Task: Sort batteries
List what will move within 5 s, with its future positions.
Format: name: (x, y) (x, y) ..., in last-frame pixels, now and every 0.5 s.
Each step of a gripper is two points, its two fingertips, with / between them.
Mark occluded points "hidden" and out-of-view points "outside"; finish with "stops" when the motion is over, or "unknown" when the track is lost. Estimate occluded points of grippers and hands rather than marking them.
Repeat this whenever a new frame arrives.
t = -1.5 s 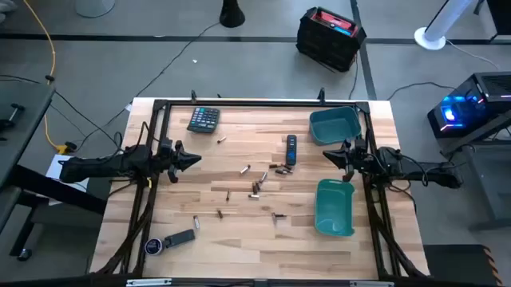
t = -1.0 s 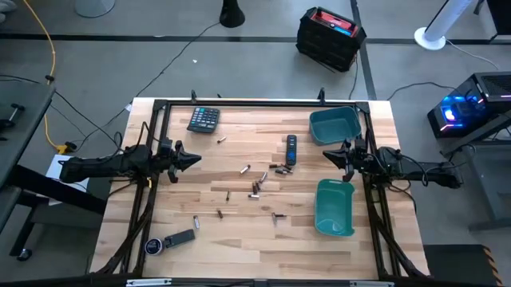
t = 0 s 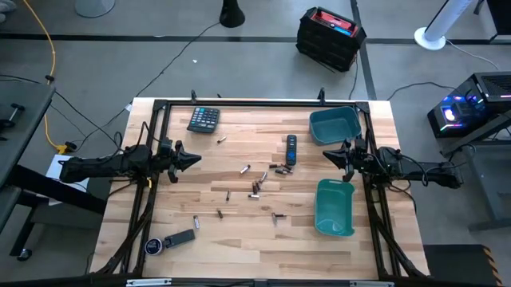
robot's left gripper: (201, 158)/(201, 158) (201, 158)/(201, 158) (201, 158)/(201, 158) (185, 132)/(185, 132) (217, 165)/(217, 165) (207, 155)/(207, 155) (214, 199)/(214, 199) (183, 238)/(184, 240) (188, 224)/(193, 225) (196, 223)/(201, 223) (194, 218)/(199, 218)
robot's right gripper: (323, 153)/(323, 153) (323, 153)/(323, 153) (323, 153)/(323, 153) (323, 153)/(323, 153) (330, 140)/(330, 140) (329, 130)/(329, 130) (276, 150)/(276, 150) (286, 173)/(287, 170) (287, 168)/(291, 161) (287, 161)/(292, 154) (287, 160)/(292, 153)

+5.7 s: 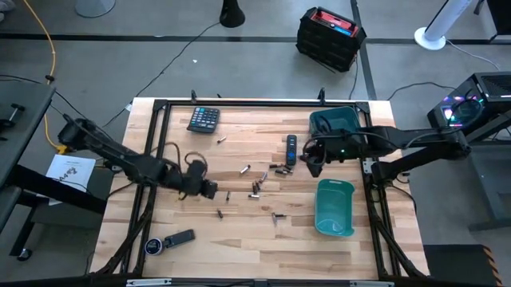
green plastic bin: (335, 207) (335, 207) (322, 203) (297, 197) (271, 192) (261, 191) stops
silver battery: (245, 170) (245, 170) hidden hidden hidden hidden (236, 165) hidden (235, 163) stops
silver battery: (263, 177) (263, 177) (263, 177) (263, 177) hidden hidden (244, 160) stops
black battery: (258, 186) (258, 186) (258, 186) (258, 186) hidden hidden hidden hidden (196, 161) stops
black battery: (255, 189) (255, 189) (255, 189) (255, 189) hidden hidden hidden hidden (190, 164) (186, 163) (186, 163)
silver battery: (254, 196) (254, 196) (254, 196) (254, 196) hidden (241, 217) (236, 226) (234, 229) (236, 226) stops
silver battery: hidden (244, 160) (253, 165) (255, 171) hidden hidden hidden (257, 194) (275, 206) stops
silver battery: (274, 218) (274, 218) (274, 218) (272, 219) (267, 222) (262, 224) stops
black battery: (281, 215) (281, 215) (281, 215) (279, 218) (276, 224) (275, 228) (276, 226) (277, 222) (279, 217) stops
robot's left gripper: (217, 188)/(218, 188) (245, 162)/(245, 163) (253, 170)/(254, 171) (254, 172)/(254, 173) (232, 173)/(232, 174) (212, 157)/(212, 158) (241, 182)/(241, 184) (239, 183)/(239, 193) (213, 211)/(210, 222) (223, 210)/(217, 219) (220, 212)/(219, 215)
robot's right gripper: (301, 160)/(305, 154) (342, 211)/(343, 211) (314, 193)/(314, 193) (271, 186)/(271, 186) (239, 185)/(239, 185) (225, 168)/(225, 168) (273, 148)/(273, 148) (285, 140)/(285, 140) (294, 145)/(294, 145) (296, 144)/(296, 144) (309, 143)/(309, 143)

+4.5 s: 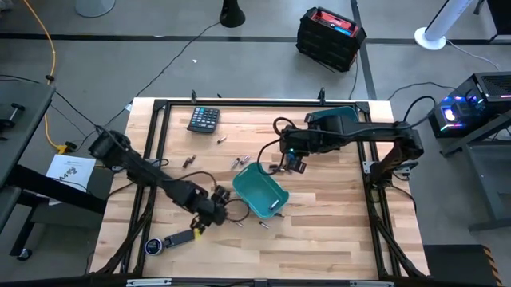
dark teal plastic bin: (335, 125) (335, 125) (335, 125) (327, 132) (316, 140) (307, 147) (298, 153) stops
black remote control: hidden hidden (291, 150) (290, 150) (289, 151) (279, 151) (268, 152) stops
black battery: hidden hidden hidden hidden hidden hidden (275, 143) (282, 145) (290, 147) (298, 149) (299, 150)
robot's left gripper: (223, 210)/(217, 219) (220, 212)/(219, 215) (214, 203)/(213, 203) (214, 166)/(214, 167) (221, 154)/(221, 154) (235, 147)/(235, 147) (265, 145)/(265, 145) (291, 132)/(293, 139) (233, 140)/(238, 149) (187, 152)/(195, 157) (192, 156)/(200, 161)
robot's right gripper: (296, 144)/(296, 144) (309, 143)/(309, 143) (324, 126)/(324, 126) (318, 133)/(318, 133) (297, 152)/(297, 152) (275, 159)/(275, 159) (304, 123)/(304, 123) (323, 112)/(323, 112) (320, 118)/(320, 118) (313, 121)/(313, 121) (310, 125)/(310, 125)

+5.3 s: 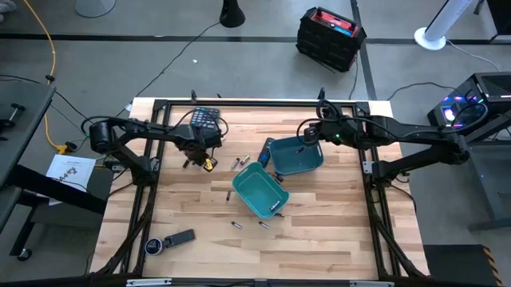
black battery: hidden hidden hidden (288, 164) (286, 155) (285, 154) (285, 155) (286, 153) stops
black battery: (186, 163) (186, 163) (186, 163) (186, 163) hidden hidden hidden hidden (310, 159) stops
robot's left gripper: (196, 161)/(199, 163) (235, 136)/(235, 136) (284, 142)/(285, 144) (242, 144)/(246, 153) (180, 163)/(187, 168) (188, 165)/(192, 167) (249, 141)/(250, 142) (291, 142)/(293, 148) (259, 166)/(260, 176) (221, 159)/(225, 166) (215, 152)/(219, 159)
robot's right gripper: (310, 126)/(310, 126) (311, 125)/(311, 125) (310, 125)/(310, 125) (311, 126)/(311, 126) (310, 126)/(310, 126) (310, 126)/(310, 126) (309, 127)/(309, 127) (309, 127)/(309, 127) (305, 143)/(305, 143) (307, 227)/(307, 226) (282, 225)/(285, 215)

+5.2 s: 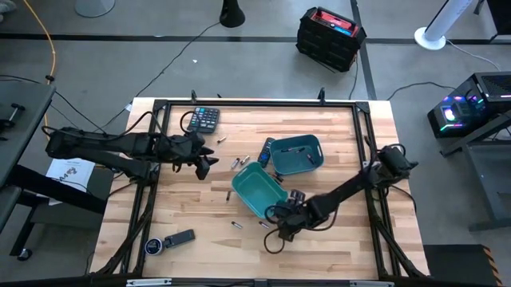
thin silver battery: (228, 195) (228, 195) (228, 195) (228, 195) hidden hidden hidden hidden hidden (259, 187) (259, 187)
robot's left gripper: (214, 152)/(218, 160) (211, 154)/(215, 161) (213, 147)/(218, 154) (234, 178)/(237, 184) (222, 191)/(228, 195) (222, 192)/(228, 196) (212, 190)/(214, 192) (206, 186)/(206, 186) (247, 176)/(248, 179) (226, 133)/(232, 142) (217, 136)/(223, 142)
robot's right gripper: (279, 220)/(282, 210) (293, 213)/(294, 213) (308, 157)/(309, 156) (294, 152)/(300, 145) stops

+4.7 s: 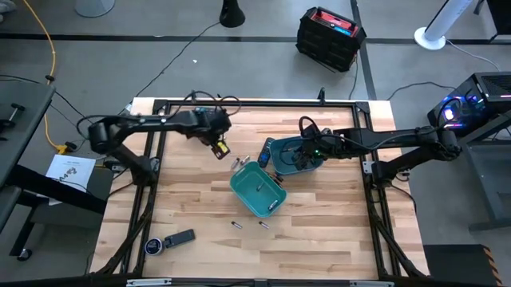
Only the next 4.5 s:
thin silver battery: hidden hidden (238, 145) (247, 166) (250, 185) (246, 178) (243, 179) (241, 179) hidden (240, 181)
silver battery: (244, 160) (244, 160) (244, 160) (244, 160) (244, 160) (244, 160) (240, 158) (236, 157) hidden (249, 179)
thin silver battery: (259, 187) (259, 187) (259, 187) (260, 187) (264, 188) (264, 189) (256, 184) (247, 179) hidden (244, 177)
silver battery: (273, 205) (273, 205) (273, 205) (273, 205) (273, 205) (271, 203) (261, 191) (250, 179) hidden (248, 175)
robot's left gripper: (216, 139)/(222, 146) (219, 139)/(224, 145) (224, 145)/(224, 146) (246, 175)/(246, 177) (234, 148)/(237, 157) (235, 155)/(241, 159) (228, 159)/(231, 164) (227, 156)/(228, 157) (242, 166)/(242, 168) (237, 148)/(243, 158)

